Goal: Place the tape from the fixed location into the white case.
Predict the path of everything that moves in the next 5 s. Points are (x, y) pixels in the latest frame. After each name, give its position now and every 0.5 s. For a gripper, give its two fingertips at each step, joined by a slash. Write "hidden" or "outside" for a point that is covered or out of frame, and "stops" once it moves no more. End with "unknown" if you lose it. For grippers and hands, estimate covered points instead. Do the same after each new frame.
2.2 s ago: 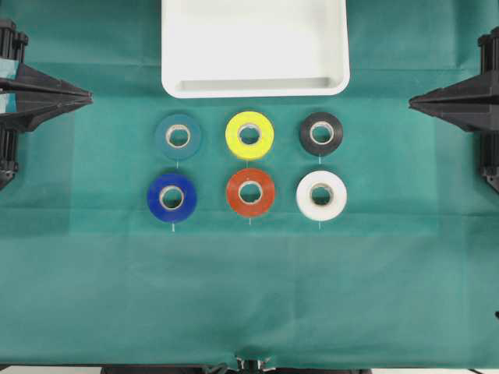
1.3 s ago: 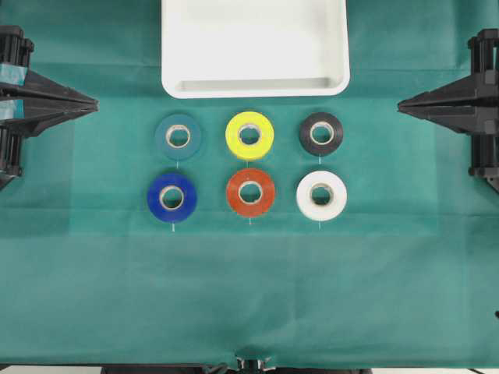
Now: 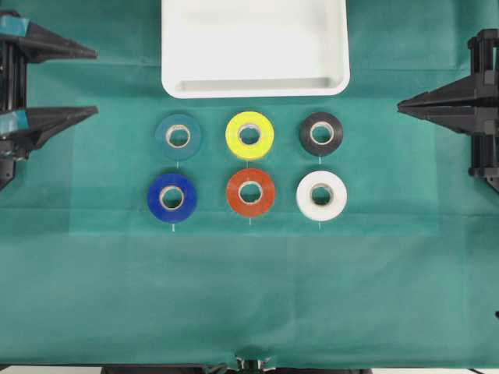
left gripper: (97, 55)/(97, 111) (103, 47)/(105, 101) (145, 39)/(149, 94) (219, 30)/(225, 85) (266, 28)/(272, 82) (269, 36)/(275, 90) (257, 49)/(262, 103) (241, 58)/(247, 110) (232, 63)/(239, 115) (232, 66)/(242, 116) (231, 69)/(248, 117)

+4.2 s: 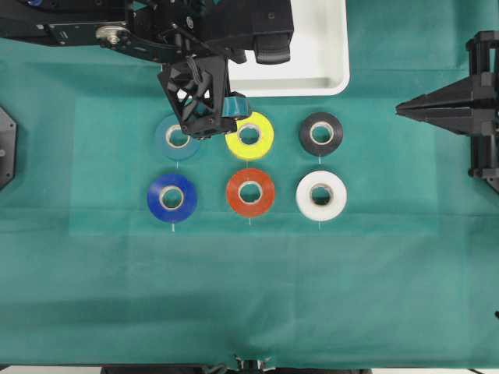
left gripper: (232, 64)/(239, 115) (232, 67)/(245, 116) (231, 71)/(251, 117) (230, 74)/(257, 118) (234, 90)/(263, 131) (237, 109)/(266, 148) (236, 116)/(263, 153) stops
right gripper: (395, 108)/(395, 113) (395, 108)/(395, 114) (395, 109)/(395, 114) (395, 110)/(395, 115) (394, 110)/(394, 115) (392, 111)/(392, 116) (390, 112)/(390, 118) (389, 113)/(389, 119) stops

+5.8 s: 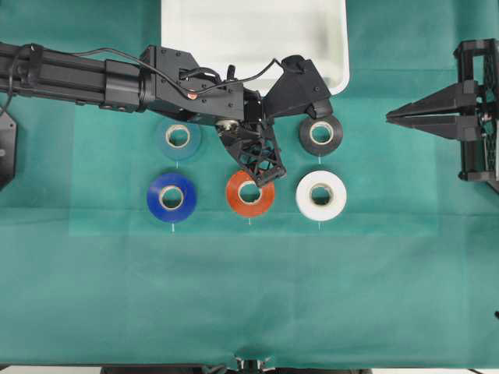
yellow tape roll: hidden hidden hidden hidden (252, 102) (247, 96) (247, 96) (247, 74) (240, 27) hidden (237, 19)
left gripper: (249, 134)/(258, 147) (250, 134)/(259, 147) (253, 135)/(262, 148) (251, 120)/(260, 134) (251, 104)/(261, 119) (246, 98)/(257, 113) (246, 98)/(257, 113) (246, 76)/(256, 91) (240, 27)/(250, 42) (235, 9)/(245, 24) (237, 15)/(247, 29)

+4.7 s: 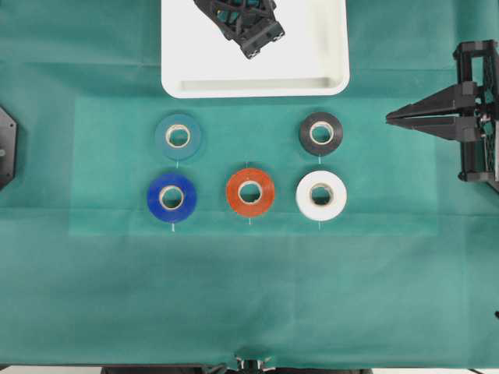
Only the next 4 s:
yellow tape roll: hidden (237, 19) (241, 19) (243, 32) (243, 36) stops
left gripper: (236, 8)/(246, 23) (238, 19)/(247, 33) (242, 21)/(251, 34) (244, 33)/(253, 46) (238, 24)/(257, 51) (233, 16)/(259, 53) (230, 10)/(258, 48) (227, 3)/(255, 42) (225, 0)/(253, 38)

